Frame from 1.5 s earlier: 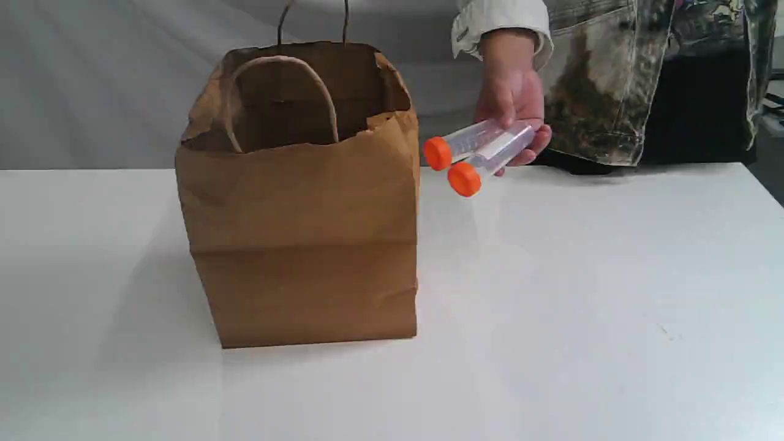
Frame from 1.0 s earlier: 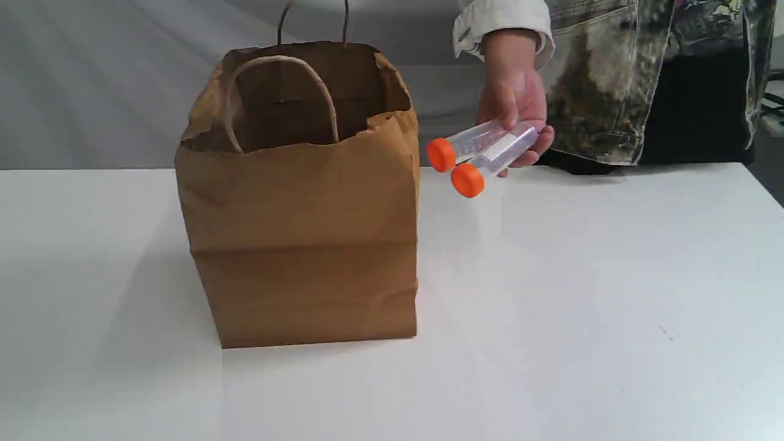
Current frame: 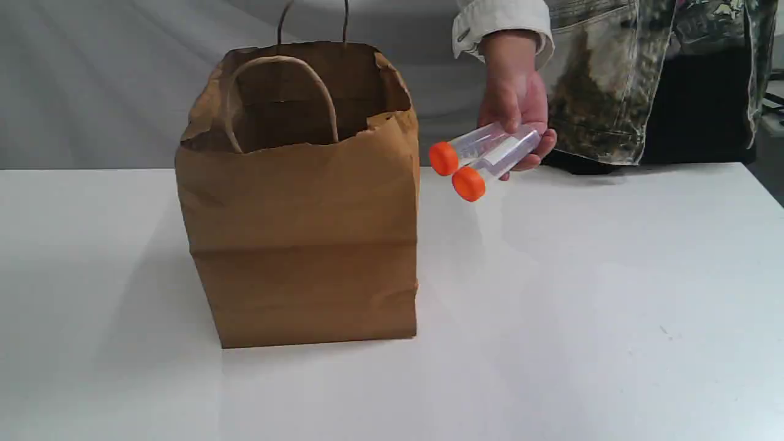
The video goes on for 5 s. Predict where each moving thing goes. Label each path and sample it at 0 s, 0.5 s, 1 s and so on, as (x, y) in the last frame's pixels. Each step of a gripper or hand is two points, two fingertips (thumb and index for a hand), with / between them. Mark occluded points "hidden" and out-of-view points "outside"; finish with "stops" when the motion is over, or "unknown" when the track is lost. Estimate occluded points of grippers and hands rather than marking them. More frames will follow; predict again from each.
clear tube with orange cap: (472, 146) (479, 151) (487, 157) (492, 159) (497, 159) (497, 161) (496, 163) (495, 165) (494, 165) (497, 165) (500, 115)
clear tube with orange cap: (497, 162) (504, 168) (511, 175) (516, 177) (520, 176) (520, 177) (519, 180) (517, 183) (516, 183) (521, 181) (524, 125)
right gripper: outside outside outside (476, 47)/(490, 59) (495, 69)/(508, 81) (463, 95)/(476, 106) (402, 63)/(417, 75) (341, 32)/(358, 45) (341, 58)/(360, 72) (342, 78)/(364, 94) (344, 83)/(363, 100)
human hand: (511, 130)/(505, 179) (518, 137)/(511, 184) (526, 144)/(517, 188) (532, 147)/(522, 190) (536, 148)/(526, 190) (536, 150)/(526, 192) (535, 152)/(525, 194) (534, 154)/(524, 196) (532, 154)/(522, 197) (537, 153)/(528, 195) (532, 99)/(531, 141)

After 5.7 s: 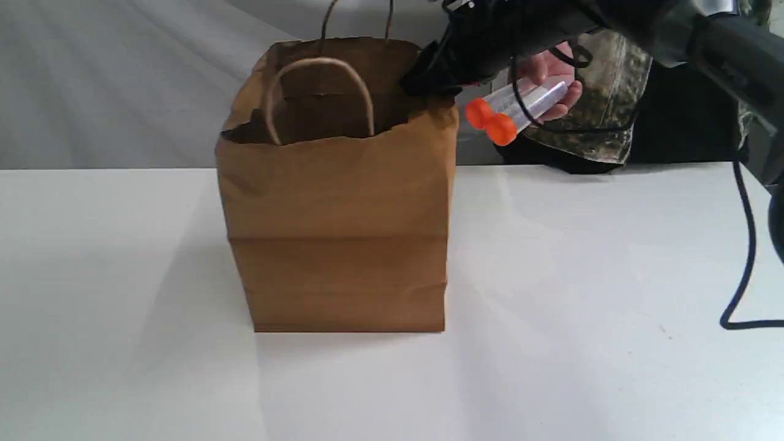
brown paper bag: (339, 187) (356, 181) (353, 171) (351, 174) (348, 177) (346, 180) (345, 180) (346, 180) (352, 182) stops
clear tube with orange cap: (503, 102) (522, 109) (522, 110) (524, 112) stops
clear tube with orange cap: (527, 110) (548, 119) stops
left gripper: outside outside outside outside outside outside outside (246, 93)/(262, 119) (273, 58)/(313, 110) (282, 29)/(310, 55) (292, 0)/(306, 0)
right gripper: (402, 83)/(414, 93) (399, 92)/(410, 102) (410, 62)/(420, 73) (410, 67)/(419, 78) (406, 70)/(416, 81) (401, 71)/(411, 82) (401, 72)/(410, 83) (401, 73)/(410, 85) (402, 84)/(412, 96) (404, 88)/(414, 100) (407, 93)/(416, 104)
human hand: (538, 82)/(537, 124) (556, 88)/(554, 131) (556, 89)/(557, 132) (558, 91)/(557, 133) stops

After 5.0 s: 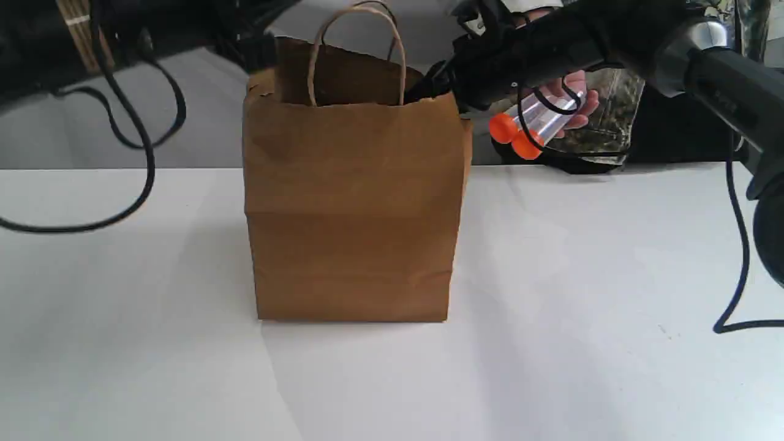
brown paper bag: (353, 184) (365, 190) (347, 181) (328, 173) (295, 165) (251, 158) (247, 153) (301, 138) (319, 157) (325, 185) (340, 211)
clear tube with orange cap: (526, 115) (526, 116) (526, 117) (526, 117) (465, 82) (363, 22) hidden hidden hidden hidden hidden
clear tube with orange cap: (549, 124) (549, 124) (549, 124) (549, 125) (487, 90) (384, 31) hidden hidden hidden hidden hidden
left gripper: (292, 0)/(306, 0) (318, 70)/(339, 108) (314, 41)/(332, 63) (310, 12)/(324, 18) outside outside outside (312, 4)/(318, 20) (306, 25)/(314, 42) (298, 51)/(309, 70) (297, 47)/(327, 102)
right gripper: (407, 93)/(416, 104) (412, 99)/(423, 108) (426, 96)/(436, 109) (440, 93)/(450, 110) (429, 94)/(438, 112) (400, 97)/(408, 116) (397, 98)/(404, 116) (404, 51)/(411, 64) (406, 48)/(413, 60) (407, 59)/(414, 71) (399, 61)/(408, 73)
human hand: (560, 96)/(559, 136) (560, 97)/(559, 137) (560, 97)/(559, 138) (560, 97)/(559, 138) (494, 65)/(497, 103) (383, 11)/(393, 45) (334, 31)/(347, 62) (450, 135)/(445, 148) (490, 161)/(479, 171) (502, 163)/(490, 175) (501, 164)/(489, 177)

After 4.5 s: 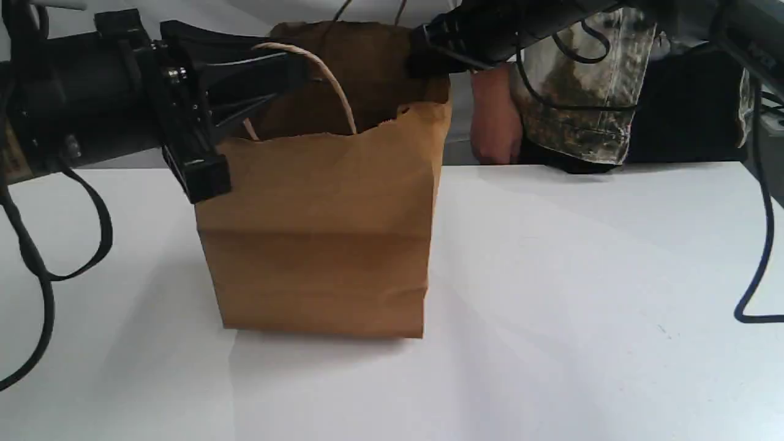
brown paper bag: (325, 185) (340, 211) (353, 231) stops
left gripper: (298, 51)/(309, 70) (297, 47)/(327, 102) (279, 34)/(329, 120) (184, 0)/(251, 83) (64, 0)/(114, 47) (0, 0)/(11, 21) outside outside outside outside outside
right gripper: (407, 59)/(414, 71) (399, 61)/(408, 73) (395, 50)/(405, 63) (419, 2)/(427, 15) (486, 0)/(495, 11) outside outside outside outside outside outside
human hand: (502, 163)/(490, 175) (501, 164)/(489, 177) (501, 165)/(488, 179) (503, 165)/(490, 179) (503, 165)/(490, 179) (503, 164)/(490, 177) (504, 155)/(509, 165) (529, 122)/(537, 133) (544, 92)/(551, 105) (560, 102)/(566, 114) (563, 108)/(569, 120)

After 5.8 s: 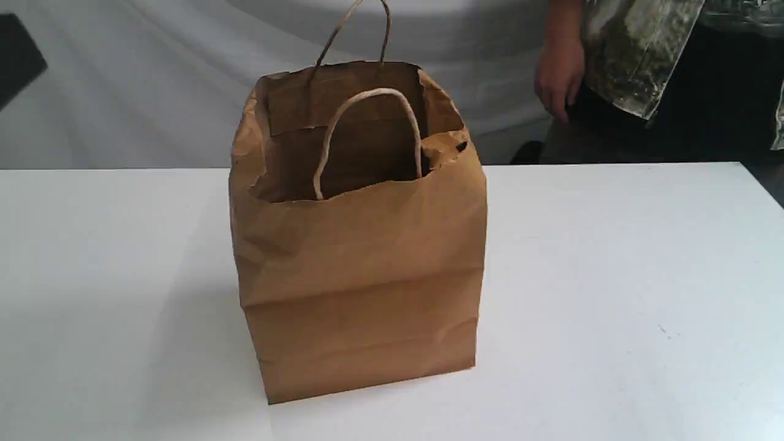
left gripper: outside (34, 165)/(125, 328) (47, 301)/(125, 396) (96, 370)/(147, 430) outside outside outside outside outside outside outside
human hand: (559, 110)/(566, 121) (560, 110)/(567, 122) (558, 108)/(565, 118) (560, 90)/(571, 95) (584, 46)/(595, 51) (593, 19)/(603, 24) (559, 76)/(569, 84) (547, 102)/(556, 112) (550, 99)/(561, 109) stops

